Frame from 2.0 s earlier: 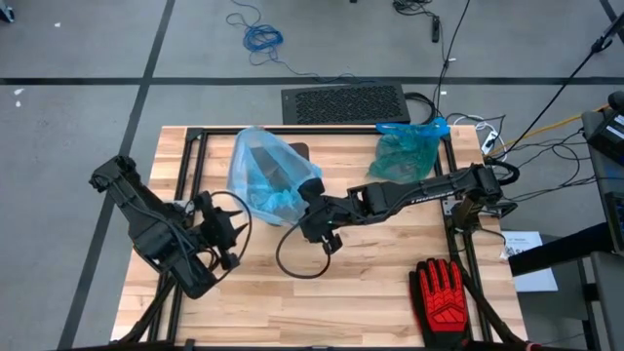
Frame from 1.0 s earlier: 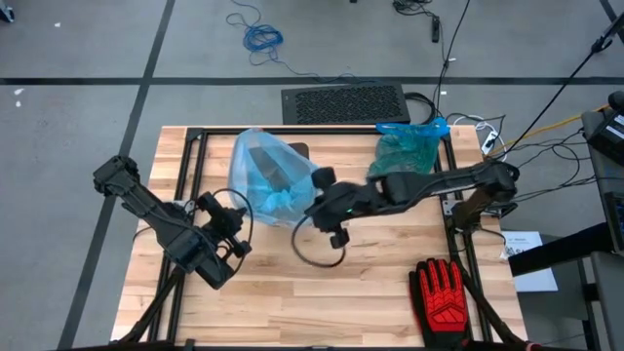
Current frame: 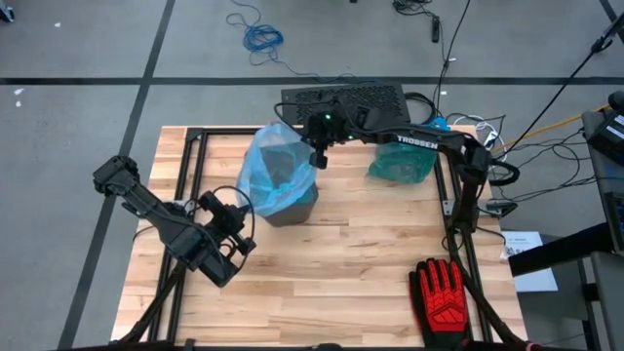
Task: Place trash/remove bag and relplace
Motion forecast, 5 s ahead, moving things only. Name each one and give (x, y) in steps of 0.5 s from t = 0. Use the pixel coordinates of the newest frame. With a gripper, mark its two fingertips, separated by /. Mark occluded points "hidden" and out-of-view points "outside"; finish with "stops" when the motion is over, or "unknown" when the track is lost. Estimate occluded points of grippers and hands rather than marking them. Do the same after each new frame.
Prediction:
robot's left gripper: (250, 206)/(250, 206) (250, 211)/(250, 211) (252, 216)/(257, 222) (254, 218)/(260, 228) (253, 220)/(259, 231) (249, 177)/(252, 181) (263, 171)/(263, 172) (258, 147)/(258, 147) (251, 152)/(251, 152) (248, 159)/(248, 159) (250, 172)/(250, 172)
robot's right gripper: (302, 141)/(302, 141) (305, 154)/(305, 154) (307, 156)/(307, 156) (308, 156)/(308, 156) (309, 157)/(309, 157) (309, 157)/(309, 157) (308, 156)/(308, 156) (308, 155)/(308, 155) (311, 152)/(311, 152) stops

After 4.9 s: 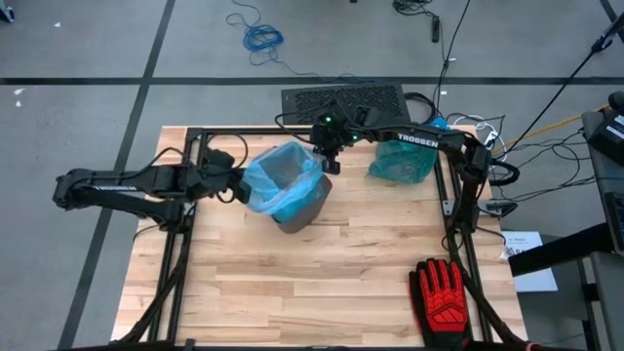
robot's left gripper: (249, 170)/(249, 170) (250, 177)/(250, 177) (253, 181)/(253, 181) stops
robot's right gripper: (314, 152)/(314, 152) (319, 147)/(319, 147) (340, 165)/(340, 165) (335, 140)/(335, 140) (303, 161)/(303, 161) (307, 211)/(307, 211) (293, 205)/(293, 205) (297, 208)/(297, 208) (303, 232)/(303, 232) (307, 228)/(307, 228) (309, 225)/(309, 225)

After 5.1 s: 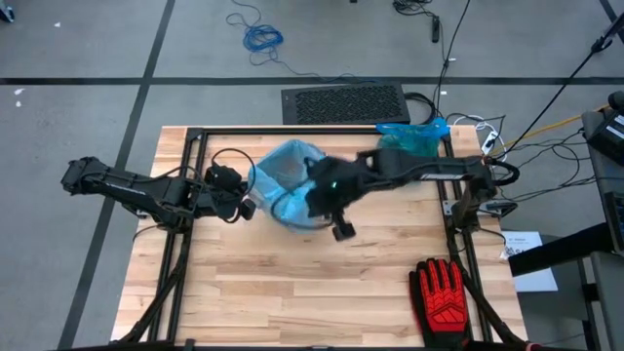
robot's right gripper: (309, 216)/(309, 216) (319, 184)/(319, 184) (332, 184)/(332, 184) (342, 190)/(342, 190) (345, 193)/(345, 193) (344, 205)/(340, 192) (344, 189)/(344, 189) (344, 201)/(342, 195) (343, 194)/(340, 184) (343, 195)/(342, 193) (344, 198)/(341, 187)

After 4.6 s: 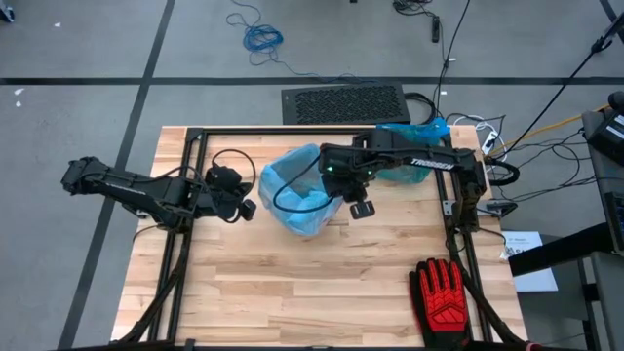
robot's left gripper: (252, 185)/(252, 185) (252, 185)/(252, 185) (252, 184)/(252, 184) (252, 184)/(252, 184) (252, 184)/(252, 184) (252, 184)/(252, 184) (258, 187)/(258, 187) (261, 190)/(261, 190) (253, 210)/(253, 210) (258, 197)/(258, 197) (266, 195)/(266, 195)
robot's right gripper: (343, 198)/(341, 193) (343, 195)/(341, 187) (346, 190)/(346, 190) (347, 198)/(347, 198) (342, 199)/(342, 199) (332, 209)/(332, 209) stops

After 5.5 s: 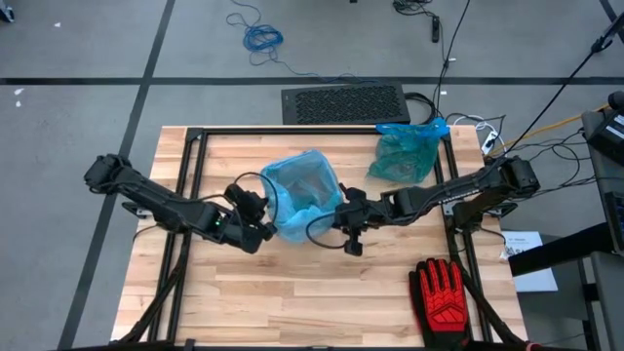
robot's left gripper: (270, 199)/(270, 199) (270, 200)/(270, 200) (270, 200)/(270, 200) (269, 201)/(269, 201) (268, 204)/(268, 204) (257, 220)/(257, 220) (241, 184)/(241, 184) (246, 187)/(246, 187) (259, 180)/(259, 180) (273, 187)/(273, 187) (274, 185)/(274, 185)
robot's right gripper: (332, 226)/(332, 226) (336, 242)/(335, 232) (345, 177)/(345, 177) (321, 173)/(321, 173) (326, 185)/(326, 185) (333, 181)/(333, 181) (328, 179)/(328, 179) (324, 169)/(324, 169) (323, 170)/(323, 170) (324, 185)/(324, 185) (340, 182)/(340, 182)

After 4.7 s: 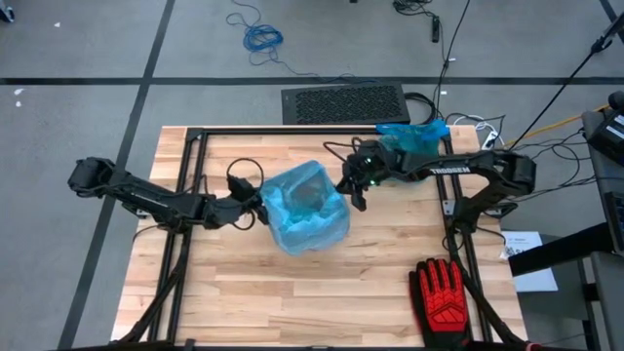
light blue trash bag: (304, 207) (306, 207) (308, 206) (310, 206) (313, 205) (311, 201) (307, 205) (303, 208) (300, 212) (306, 218) (312, 223)
small gray trash bin: (305, 208) (307, 208) (308, 207) (311, 207) (313, 206) (311, 203) (307, 207) (303, 210) (301, 214) (307, 219) (312, 224)
robot's left gripper: (273, 187)/(273, 187) (275, 184)/(275, 184) (276, 183)/(276, 183) (282, 186)/(282, 186) (287, 188)/(287, 188) (287, 187)/(287, 187) (278, 188)/(278, 188) (269, 195)/(269, 195) (269, 205)/(269, 205) (268, 226)/(268, 226) (272, 243)/(272, 243)
robot's right gripper: (332, 192)/(332, 192) (350, 187)/(350, 187) (353, 219)/(353, 219) (344, 229)/(344, 229) (335, 242)/(335, 242) (315, 234)/(315, 234) (318, 236)/(318, 236) (317, 240)/(317, 240) (320, 246)/(320, 246) stops

